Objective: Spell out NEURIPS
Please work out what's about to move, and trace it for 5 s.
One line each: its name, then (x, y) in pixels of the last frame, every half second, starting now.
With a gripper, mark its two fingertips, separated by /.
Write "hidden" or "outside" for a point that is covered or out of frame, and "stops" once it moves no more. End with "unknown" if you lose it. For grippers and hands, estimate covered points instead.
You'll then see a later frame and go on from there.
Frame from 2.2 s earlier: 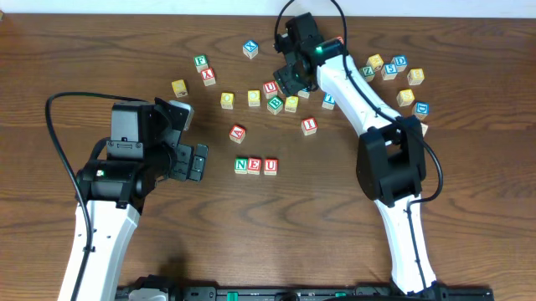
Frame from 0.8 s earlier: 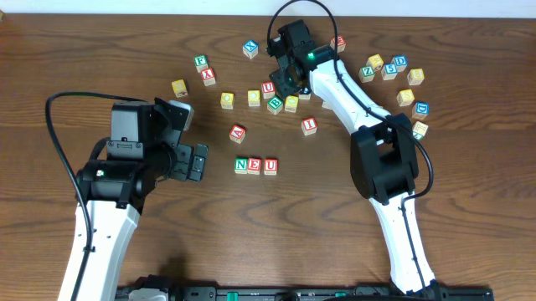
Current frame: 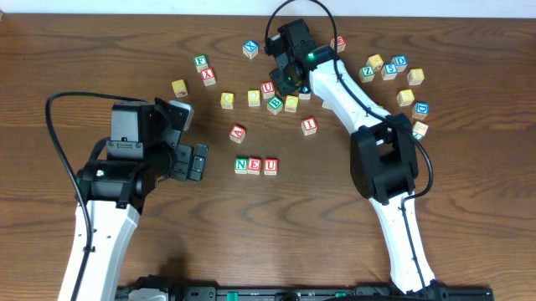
green R block: hidden hidden hidden hidden hidden (321, 85) (322, 120) (315, 145) hidden hidden hidden
right gripper: (279, 89)/(293, 82) (279, 89)/(292, 82) (279, 89)/(292, 82) (291, 81)/(305, 75) (303, 74)/(318, 68) (313, 85)/(329, 80) (313, 120)/(330, 117) (306, 148)/(324, 145) (307, 165)/(323, 165) (299, 176)/(315, 176) (294, 169)/(310, 169)

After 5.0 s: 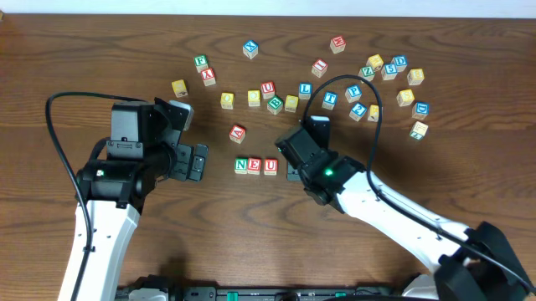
right gripper: (294, 169)/(310, 169) (287, 171)/(302, 171) (282, 174)/(297, 174) (278, 176)/(293, 176) (277, 175)/(292, 175) (276, 175)/(291, 175) (275, 174)/(290, 174) stops

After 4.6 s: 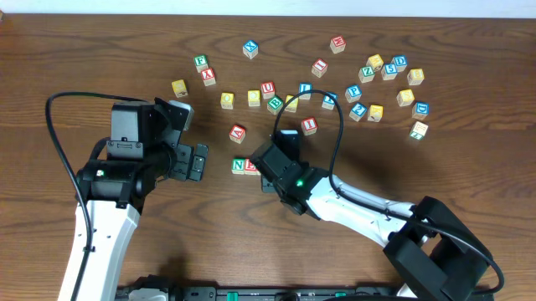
right gripper: (271, 175)/(286, 175) (271, 175)/(286, 175) (273, 175)/(288, 175) (274, 175)/(289, 175) (277, 172)/(292, 172) (279, 171)/(294, 171) (279, 171)/(294, 171) (278, 171)/(295, 171) (277, 171)/(296, 171) (276, 165)/(299, 165) (275, 157)/(302, 157)

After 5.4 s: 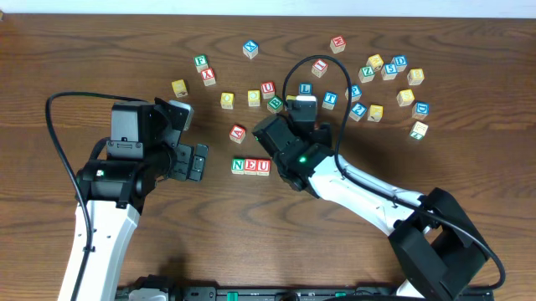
right gripper: (289, 140)/(319, 140) (302, 135)/(332, 135) (304, 130)/(333, 129) (299, 127)/(327, 124) (297, 127)/(323, 124) (296, 128)/(321, 123) (300, 129)/(315, 125) (301, 129)/(316, 125) (304, 130)/(320, 126) (300, 137)/(315, 135) (303, 166)/(318, 166)

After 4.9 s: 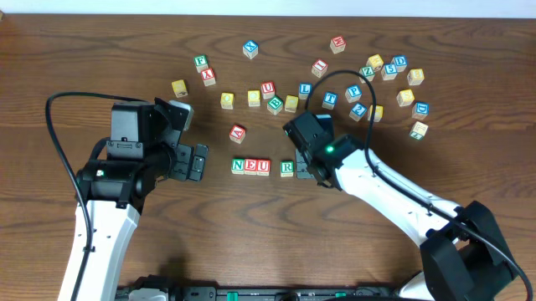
green R block: (287, 169) (287, 169) (287, 169) (287, 169) (283, 170) (281, 171) (279, 170) stops
right gripper: (302, 165)/(317, 165) (302, 170)/(317, 170) (298, 169)/(313, 169) (292, 172)/(307, 172) (289, 172)/(304, 172) (287, 174)/(302, 173) stops

